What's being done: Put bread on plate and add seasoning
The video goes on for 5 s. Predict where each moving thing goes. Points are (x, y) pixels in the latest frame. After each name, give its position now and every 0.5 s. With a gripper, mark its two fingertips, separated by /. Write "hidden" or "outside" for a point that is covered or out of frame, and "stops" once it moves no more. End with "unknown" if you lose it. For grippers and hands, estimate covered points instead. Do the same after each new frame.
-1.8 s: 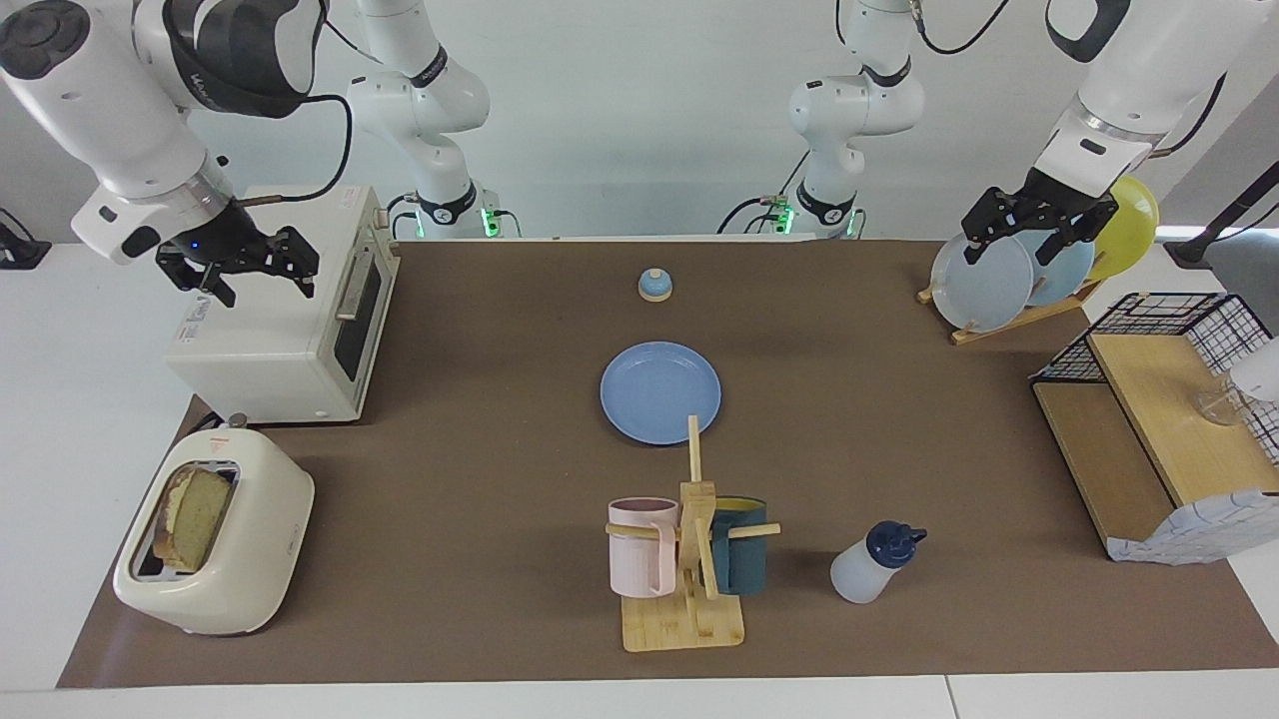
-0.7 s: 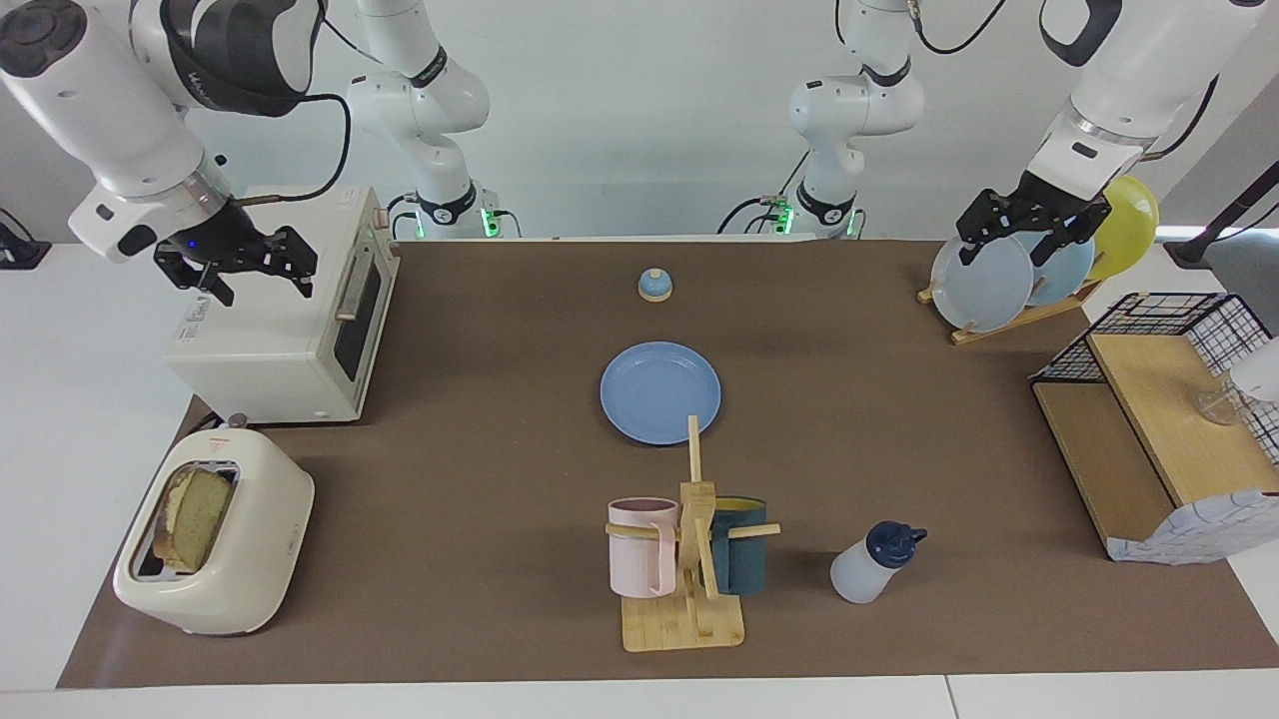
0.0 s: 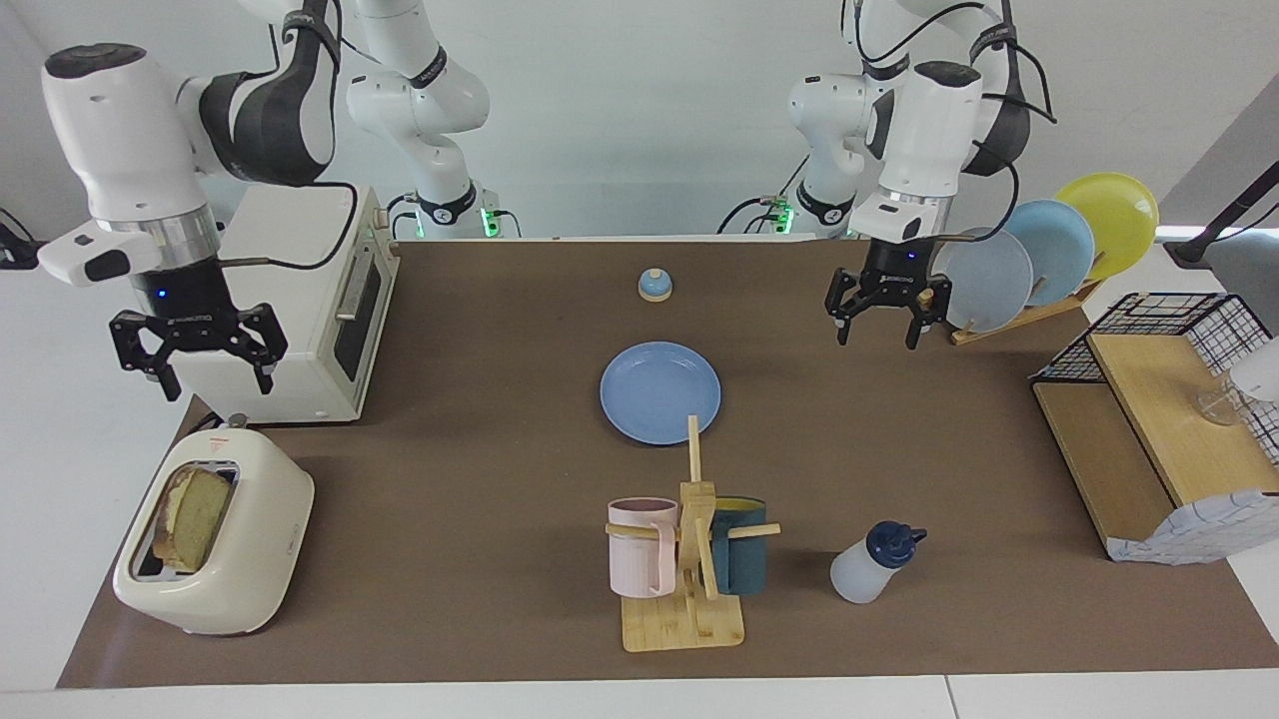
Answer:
slice of bread: (194, 521) (194, 521) (197, 516) (214, 486) (270, 455) (414, 419) (551, 380) (643, 364) (673, 370) (662, 382) (655, 380)
robot's left gripper: (848, 341)/(912, 345) (807, 412)/(865, 416) (819, 462)/(877, 465) (820, 503)/(881, 504) (835, 534)/(896, 531) (841, 551)/(903, 548) (845, 564)/(908, 559) (844, 566)/(906, 562) (847, 570)/(910, 566) (853, 576)/(906, 572) (878, 589)/(909, 585)
robot's right gripper: (180, 395)/(266, 389) (154, 459)/(238, 458) (161, 491)/(212, 490) (178, 483)/(187, 482) (244, 428)/(251, 426) (375, 398)/(382, 396) (560, 348)/(565, 347) (646, 334)/(650, 333) (667, 347)/(671, 345) (655, 357)/(659, 356) (637, 356)/(659, 350)

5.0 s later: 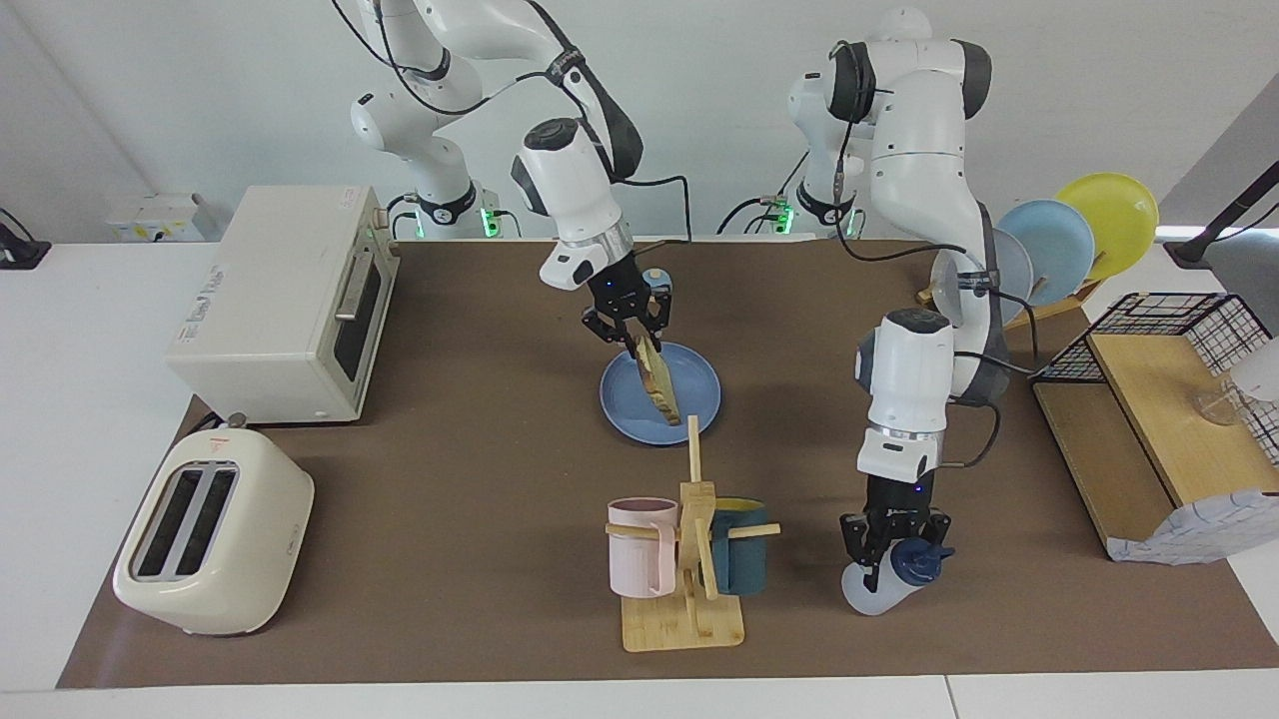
squeeze bottle with blue cap: (891, 575) (900, 571) (881, 488) (836, 348) (790, 265) (773, 248) (767, 244) stops
robot's left gripper: (877, 588)/(908, 585) (882, 590)/(909, 587) (891, 513)/(922, 518) (811, 344)/(832, 361) (779, 257)/(790, 277) (763, 242)/(772, 262) stops
robot's right gripper: (638, 356)/(658, 351) (598, 361)/(652, 349) (597, 329)/(658, 315) (608, 276)/(668, 260) (644, 249)/(698, 246) (702, 232)/(742, 229) (709, 230)/(745, 227) (706, 225)/(740, 224) (712, 222)/(738, 222) (717, 217)/(735, 217) (723, 217)/(731, 217)

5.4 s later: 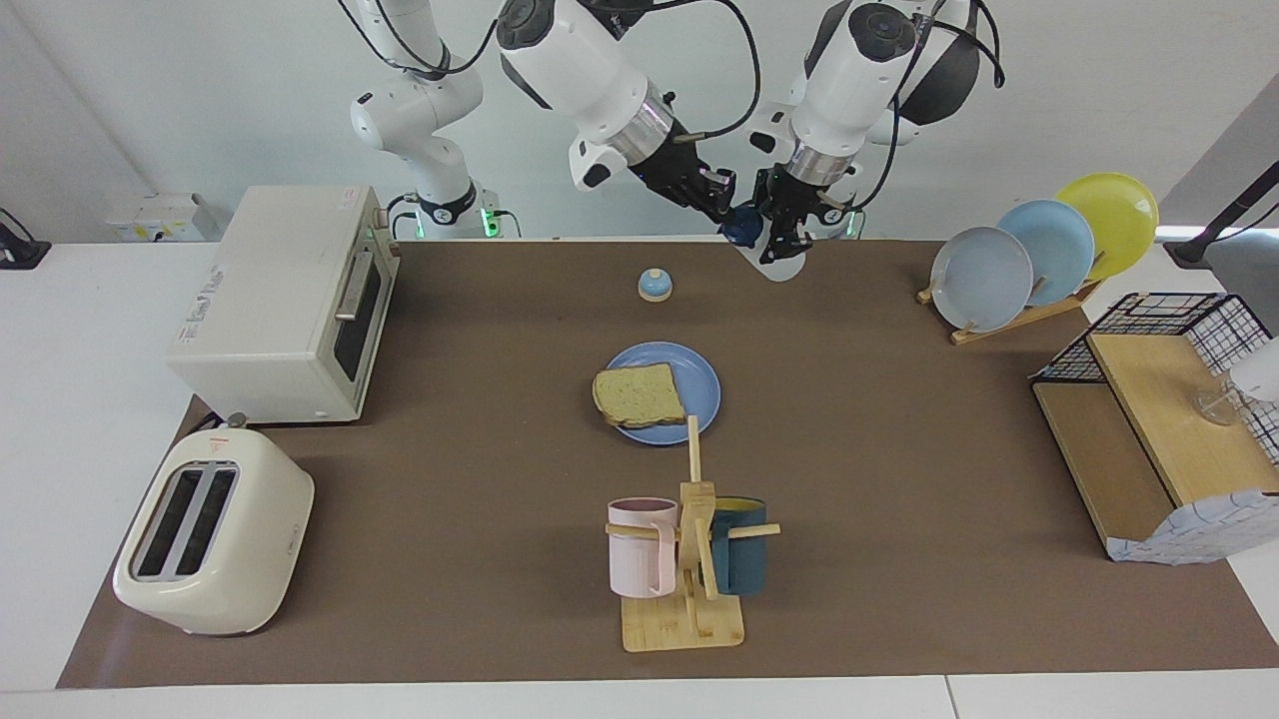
squeeze bottle with blue cap: (765, 242) (763, 241) (761, 240) (758, 238) (757, 236) (784, 250) (783, 269) (741, 317) (724, 342) (723, 338) (716, 333)
robot's left gripper: (757, 240)/(767, 260) (754, 239)/(764, 260) (750, 238)/(761, 258) (751, 236)/(761, 257) (750, 234)/(760, 254) (782, 250)/(795, 267) (783, 270)/(796, 285) (729, 323)/(738, 337) (739, 344)/(745, 357) (736, 342)/(734, 353) (731, 340)/(726, 351)
robot's right gripper: (724, 218)/(731, 219) (717, 227)/(723, 229) (715, 230)/(721, 232) (713, 243)/(718, 245) (704, 246)/(716, 251) (633, 257)/(683, 261) (440, 299)/(506, 296) (334, 305)/(405, 303) (329, 299)/(400, 296) (313, 283)/(383, 279) (298, 291)/(370, 286)

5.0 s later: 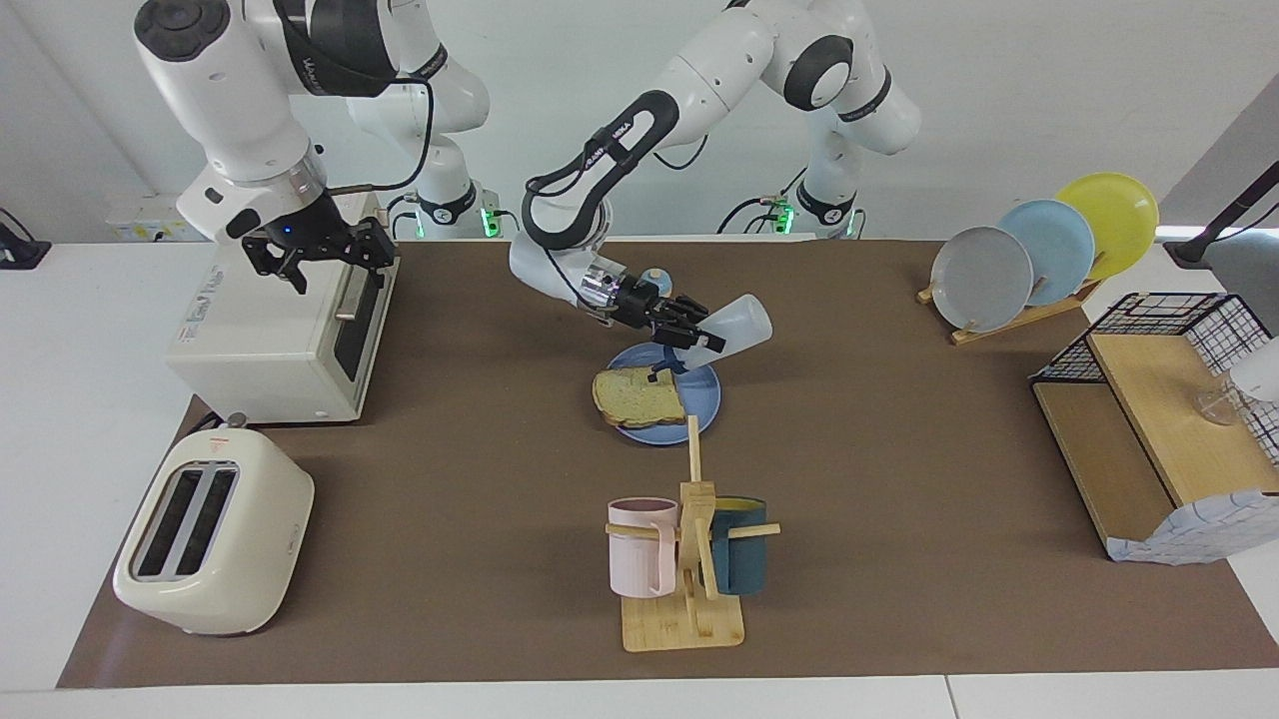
squeeze bottle with blue cap: (717, 334) (700, 330) (741, 363) (720, 357) (727, 363) (735, 371) (733, 358) (823, 343) (884, 378) (897, 442) (897, 475)
robot's left gripper: (730, 340)/(726, 351) (711, 333)/(704, 343) (752, 365)/(749, 377) (711, 346)/(704, 355) (745, 371)/(741, 382) (748, 377)/(744, 391) (750, 347)/(754, 356) (863, 343)/(885, 351) (899, 396)/(933, 399) (875, 459)/(905, 460) (881, 488)/(910, 491)

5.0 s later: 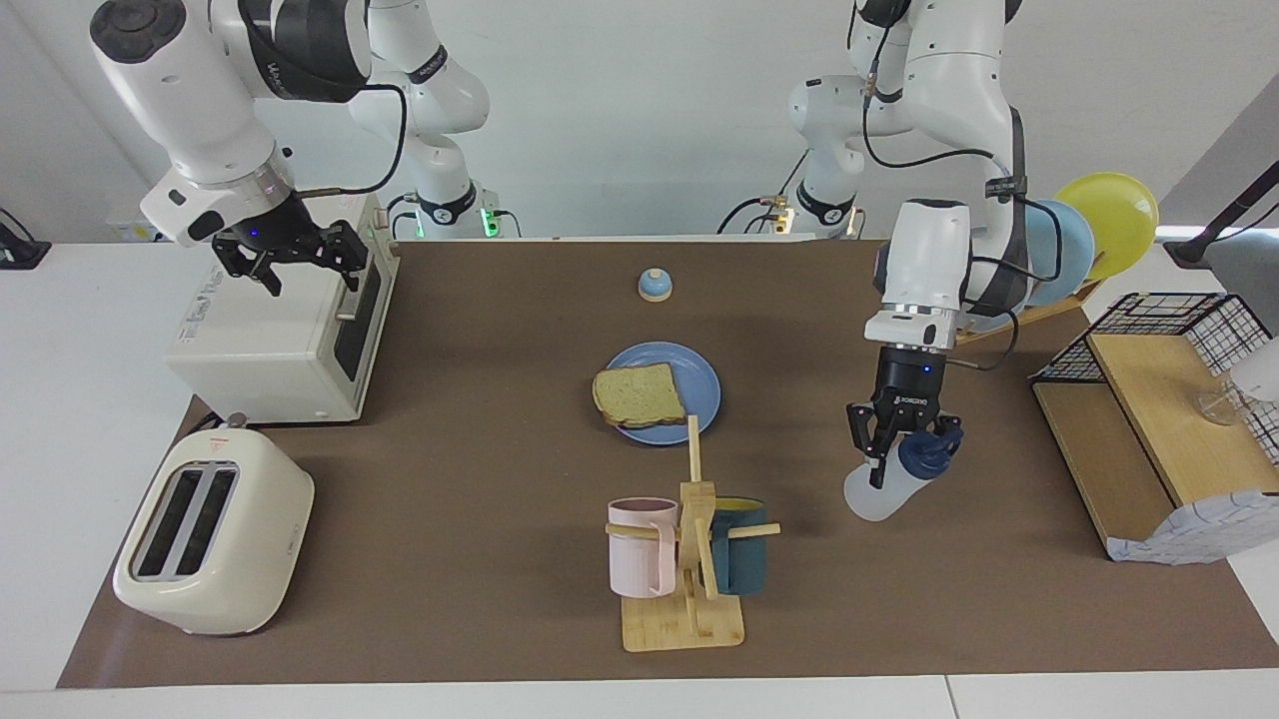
squeeze bottle with blue cap: (899, 473) (873, 493) (859, 503) stops
robot's left gripper: (883, 487)/(912, 490) (856, 508)/(883, 512) (847, 515)/(874, 518) (844, 514)/(871, 518) (831, 508)/(884, 515) (836, 501)/(898, 509) (820, 431)/(878, 439) (748, 389)/(809, 393) (792, 359)/(858, 355) (940, 290)/(1011, 293) (962, 279)/(1032, 281)

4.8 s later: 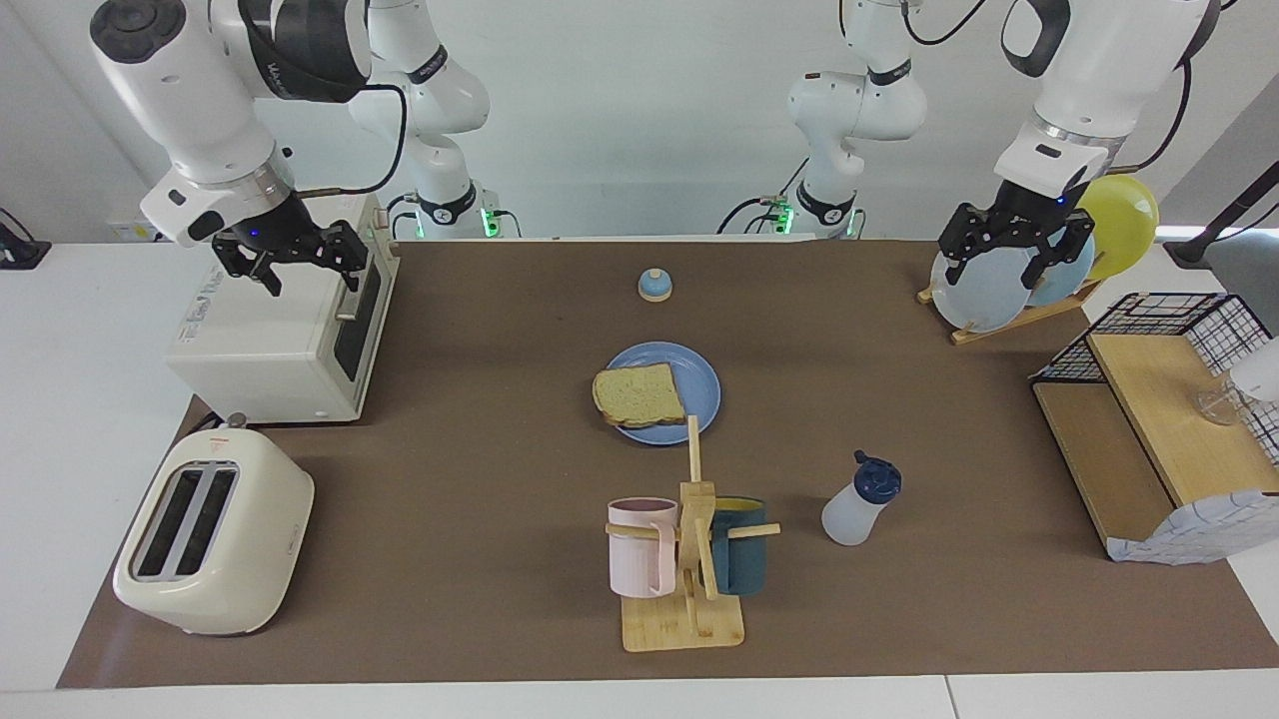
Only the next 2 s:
robot's left gripper: (958, 279)/(1029, 281) (987, 267)/(1057, 266) (980, 242)/(1051, 241) (961, 267)/(1028, 268) (968, 261)/(1036, 262)

